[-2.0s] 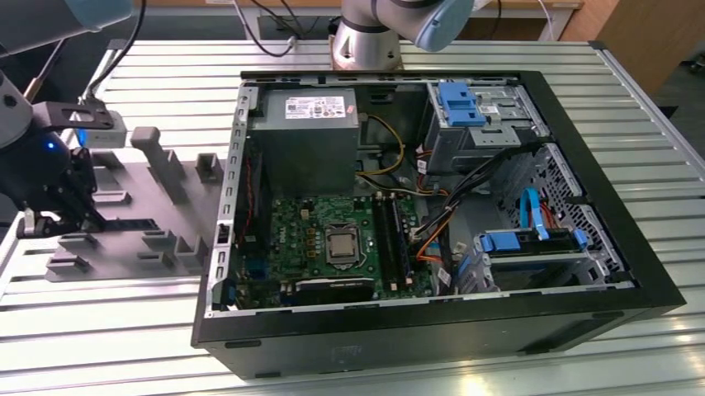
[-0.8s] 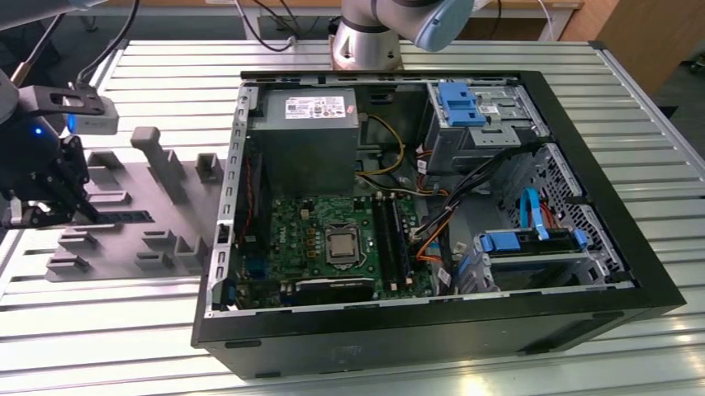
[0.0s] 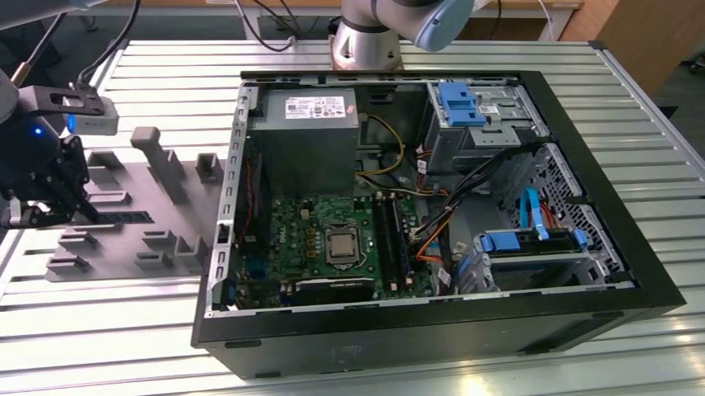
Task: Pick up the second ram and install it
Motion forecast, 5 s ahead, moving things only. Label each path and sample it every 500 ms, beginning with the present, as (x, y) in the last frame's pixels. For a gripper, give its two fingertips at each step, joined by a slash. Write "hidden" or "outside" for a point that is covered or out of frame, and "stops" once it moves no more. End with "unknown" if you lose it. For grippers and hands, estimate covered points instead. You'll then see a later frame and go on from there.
blue RAM stick: (98, 219) (95, 215) (91, 211) (86, 206) (82, 202) (77, 197) (73, 191) (68, 187) (64, 182) (59, 177) (55, 173)
gripper: (88, 231)/(87, 233) (85, 227)/(84, 230) (80, 223)/(79, 226) (75, 219)/(74, 222) (71, 215)/(70, 218) (66, 211)/(65, 214) (61, 206)/(59, 209) (55, 201)/(54, 204) (50, 196)/(48, 199) (44, 190)/(42, 194) (43, 188)/(41, 191)

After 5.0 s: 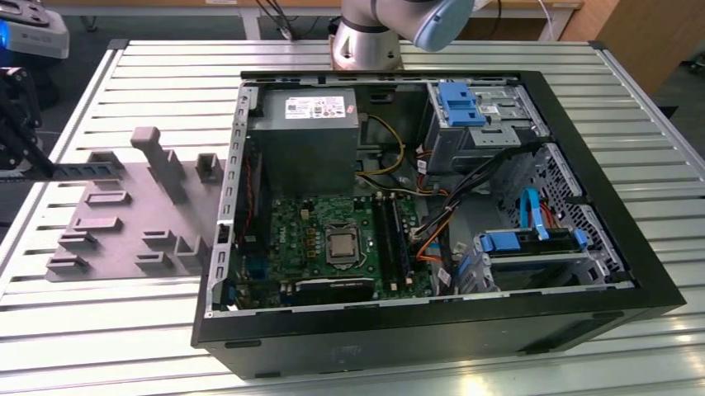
blue RAM stick: (55, 173) (49, 166) (43, 160) (36, 154) (28, 146) (21, 138) (15, 133) (15, 132) (18, 132) (22, 132) (27, 132)
gripper: (43, 188)/(41, 191) (38, 183)/(36, 186) (31, 177)/(29, 180) (23, 170)/(22, 173) (16, 163)/(14, 166) (8, 156)/(6, 159) (3, 151)/(1, 155) (3, 151)/(1, 155) (6, 151)/(4, 155) (10, 151)/(8, 154) (15, 151)/(13, 154)

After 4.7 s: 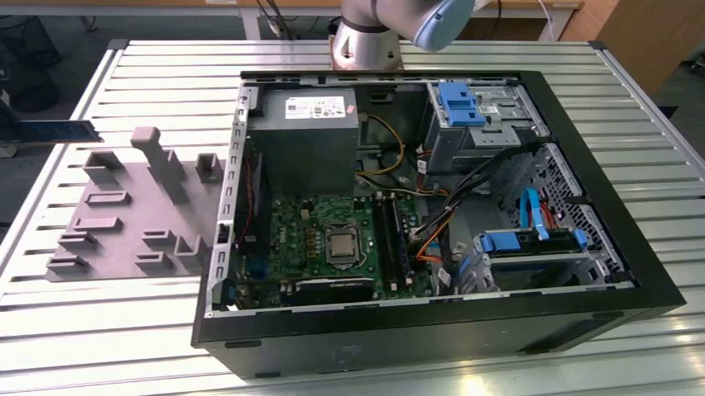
blue RAM stick: (24, 132) (29, 132) (33, 132) (36, 132) (41, 132) (46, 131) (52, 131) (57, 131) (63, 131) (68, 131) (74, 131)
gripper: (12, 151)/(10, 154) (16, 151)/(15, 154) (21, 150)/(19, 154) (24, 150)/(22, 154) (29, 150)/(27, 153) (33, 150)/(32, 153) (39, 150)/(37, 153) (45, 149)/(43, 153) (51, 149)/(49, 152) (57, 149)/(55, 152) (63, 148)/(61, 152)

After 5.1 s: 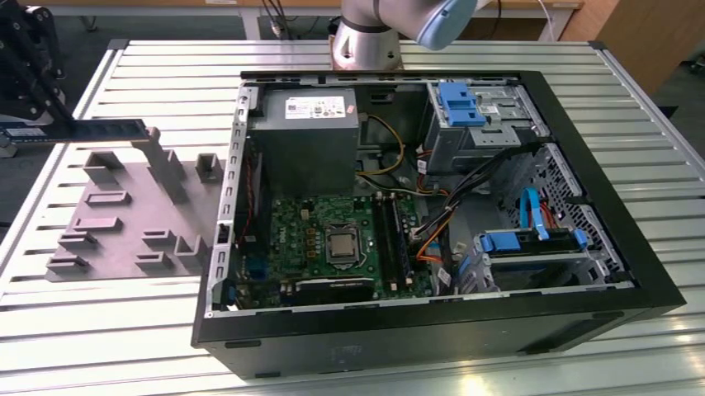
blue RAM stick: (75, 131) (81, 131) (87, 131) (94, 130) (100, 130) (106, 130) (113, 130) (120, 130) (127, 129) (134, 129) (141, 128)
gripper: (64, 148)/(63, 152) (71, 148)/(69, 151) (78, 148)/(76, 151) (84, 147)/(83, 151) (91, 147)/(90, 150) (98, 147)/(96, 150) (104, 146)/(103, 150) (111, 146)/(110, 149) (118, 146)/(117, 149) (125, 145)/(124, 149) (132, 145)/(131, 148)

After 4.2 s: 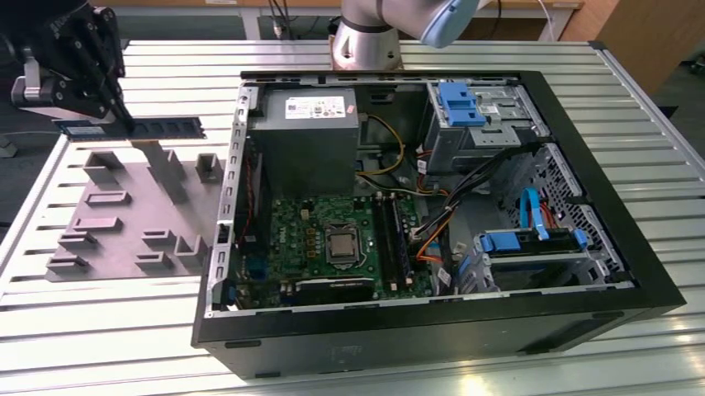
blue RAM stick: (130, 129) (137, 128) (144, 128) (151, 128) (157, 128) (164, 128) (170, 128) (177, 128) (184, 127) (191, 126) (198, 126)
gripper: (121, 146)/(120, 149) (128, 145)/(127, 148) (135, 145)/(134, 148) (141, 145)/(140, 148) (148, 144)/(147, 147) (155, 144)/(154, 147) (161, 144)/(160, 147) (168, 143)/(167, 146) (174, 143)/(173, 146) (182, 142)/(181, 146) (190, 142)/(189, 145)

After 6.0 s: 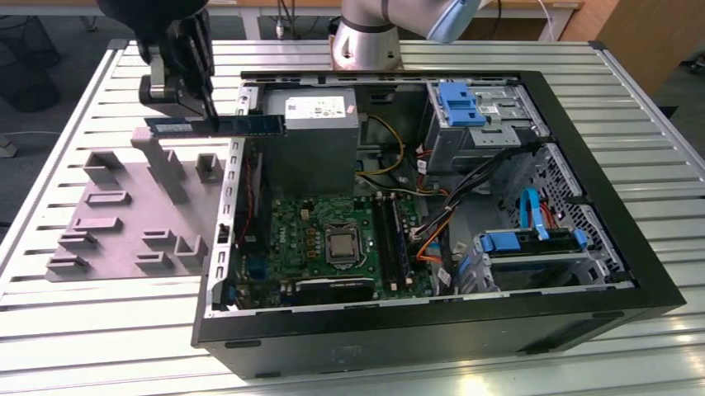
blue RAM stick: (215, 126) (224, 126) (231, 126) (238, 126) (245, 125) (252, 125) (259, 125) (266, 125) (273, 125) (281, 125) (288, 125)
gripper: (206, 141)/(206, 144) (214, 141)/(213, 144) (222, 140)/(221, 144) (228, 140)/(228, 143) (235, 140)/(235, 143) (242, 139)/(242, 143) (249, 139)/(248, 142) (256, 139)/(256, 142) (263, 138)/(262, 141) (270, 138)/(270, 141) (279, 138)/(278, 141)

